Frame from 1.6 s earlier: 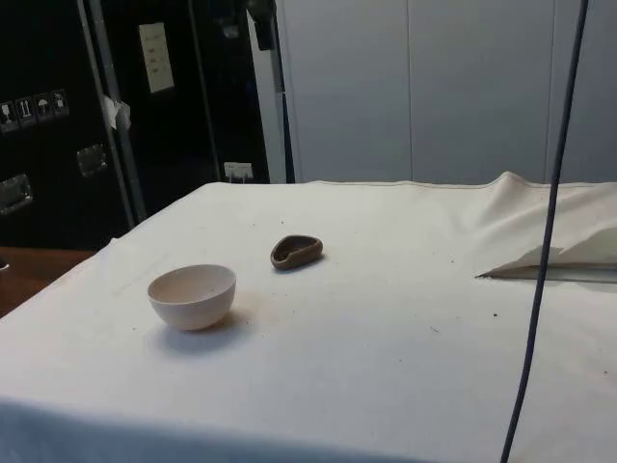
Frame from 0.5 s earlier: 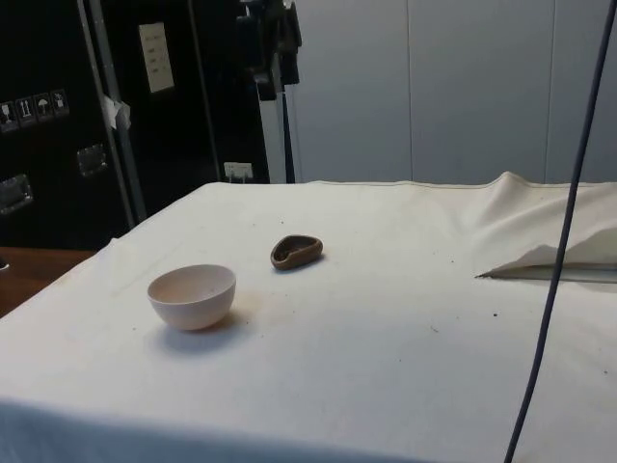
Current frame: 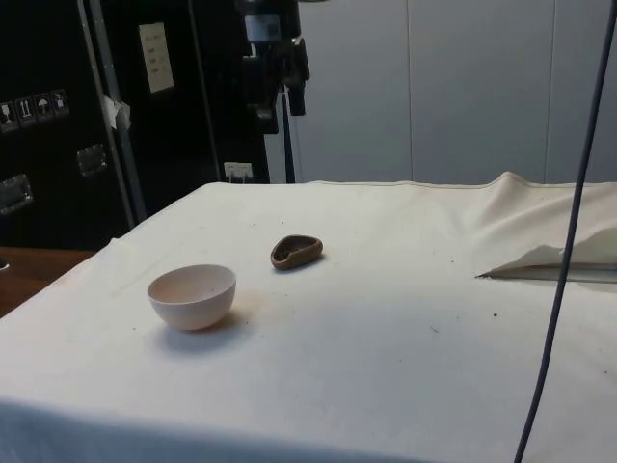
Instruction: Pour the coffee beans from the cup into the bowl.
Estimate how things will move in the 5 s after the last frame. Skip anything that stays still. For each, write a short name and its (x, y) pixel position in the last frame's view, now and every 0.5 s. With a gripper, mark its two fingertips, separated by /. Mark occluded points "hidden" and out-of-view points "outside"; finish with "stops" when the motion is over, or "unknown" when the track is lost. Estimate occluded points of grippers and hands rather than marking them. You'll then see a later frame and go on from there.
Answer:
black robot gripper: (270, 133)/(298, 115) (276, 160)/(306, 141) (283, 188)/(313, 167) (288, 209)/(320, 188) (293, 226)/(326, 205) (300, 234)/(333, 213) (298, 244)/(333, 223) (295, 249)/(331, 228) (296, 249)/(332, 228) (298, 249)/(333, 229) (304, 247)/(326, 233)

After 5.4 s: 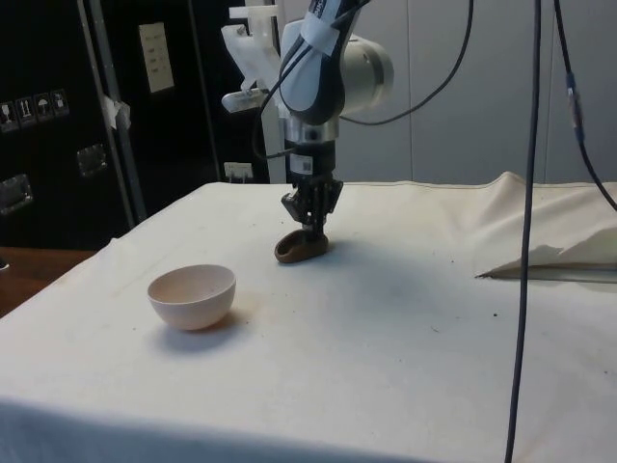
small brown cup: (301, 246) (301, 246) (295, 239) (282, 223) (265, 212) (247, 209) (235, 206) (229, 206) (227, 209) (222, 214) (212, 219)
black robot gripper: (312, 242)/(317, 238) (312, 242)/(317, 238) (307, 236)/(312, 232) (294, 219)/(299, 215) (279, 208)/(284, 204) (262, 205)/(266, 201) (250, 202)/(255, 198) (244, 201)/(249, 197) (239, 202)/(244, 198) (234, 206)/(239, 202) (223, 209)/(228, 205)

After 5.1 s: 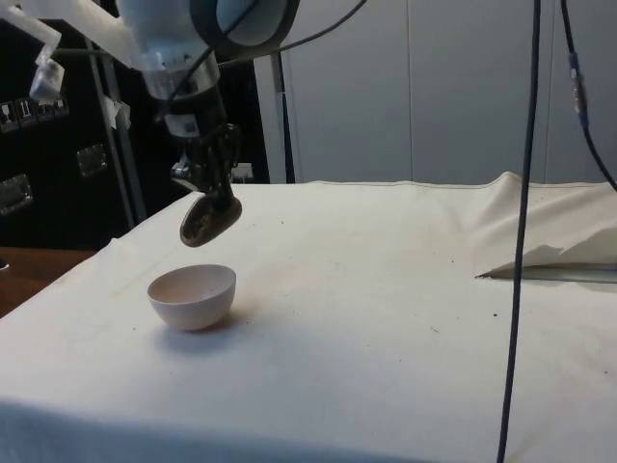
small brown cup: (210, 220) (206, 227) (209, 225) (208, 221) (206, 216) (204, 218) (203, 216) (200, 211) (196, 208) (192, 204) (187, 200)
black robot gripper: (221, 209)/(226, 205) (218, 215)/(223, 211) (219, 212)/(224, 208) (216, 208)/(220, 204) (212, 203)/(217, 200) (209, 206)/(214, 202) (206, 203)/(211, 199) (203, 197)/(208, 193) (199, 195)/(203, 191) (194, 190)/(199, 186) (189, 185)/(194, 182)

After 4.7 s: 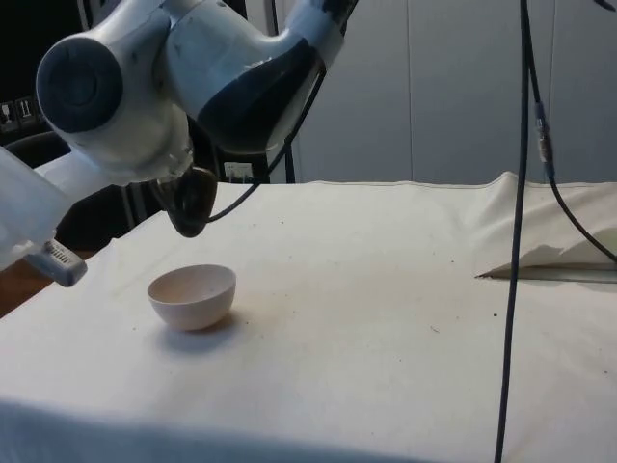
small brown cup: (191, 202) (184, 199) (179, 198) (174, 196) hidden hidden hidden hidden hidden hidden hidden
black robot gripper: (193, 187)/(198, 183) (186, 184)/(191, 180) (180, 183)/(185, 180) (175, 183)/(179, 179) (173, 181)/(176, 177) (173, 177)/(176, 173) (172, 174)/(175, 170) (172, 172)/(174, 168) (179, 156)/(181, 152) (175, 149)/(177, 145) (172, 150)/(174, 146)

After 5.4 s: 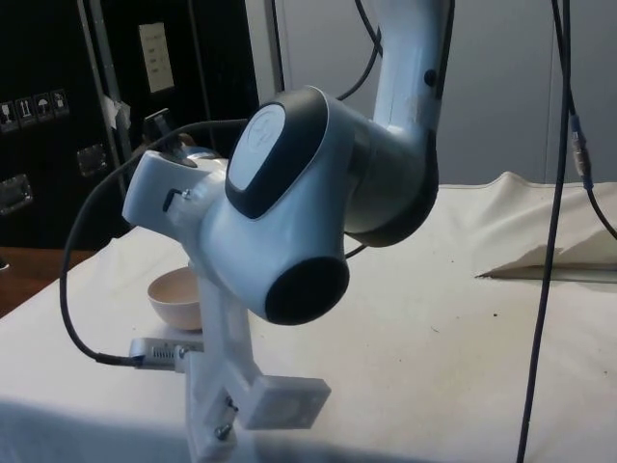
small brown cup: (167, 163) (167, 161) (171, 158) (185, 138) hidden hidden hidden hidden hidden (255, 104) (257, 108)
black robot gripper: (169, 151)/(171, 148) (169, 150)/(171, 146) (173, 147)/(174, 143) (187, 126)/(189, 123) (200, 107)/(202, 103) (213, 86)/(216, 83) (226, 73)/(229, 69) (238, 67)/(242, 63) (248, 73)/(251, 69) (255, 86)/(259, 82) (261, 95)/(265, 91)

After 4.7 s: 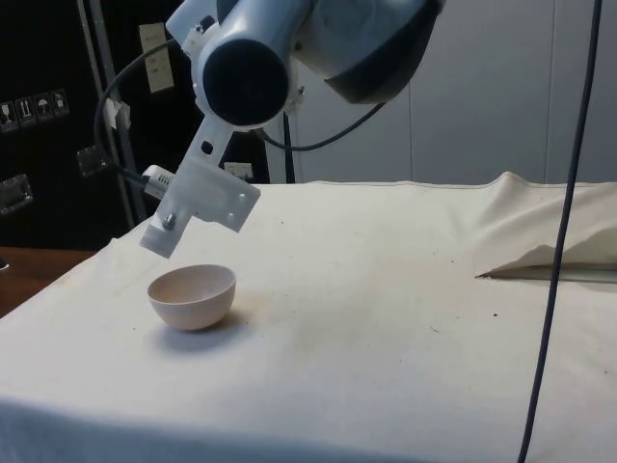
small brown cup: (255, 104) (258, 111) (265, 119) (271, 129) (276, 138) (281, 150) (286, 158) (291, 166) (295, 174) (305, 185) (317, 198)
black robot gripper: (258, 91)/(262, 87) (262, 98)/(266, 95) (269, 106)/(273, 102) (275, 117)/(280, 113) (280, 125)/(284, 122) (286, 137)/(291, 133) (291, 146)/(296, 142) (296, 155)/(301, 151) (300, 163)/(305, 159) (309, 175)/(314, 171) (323, 188)/(328, 184)

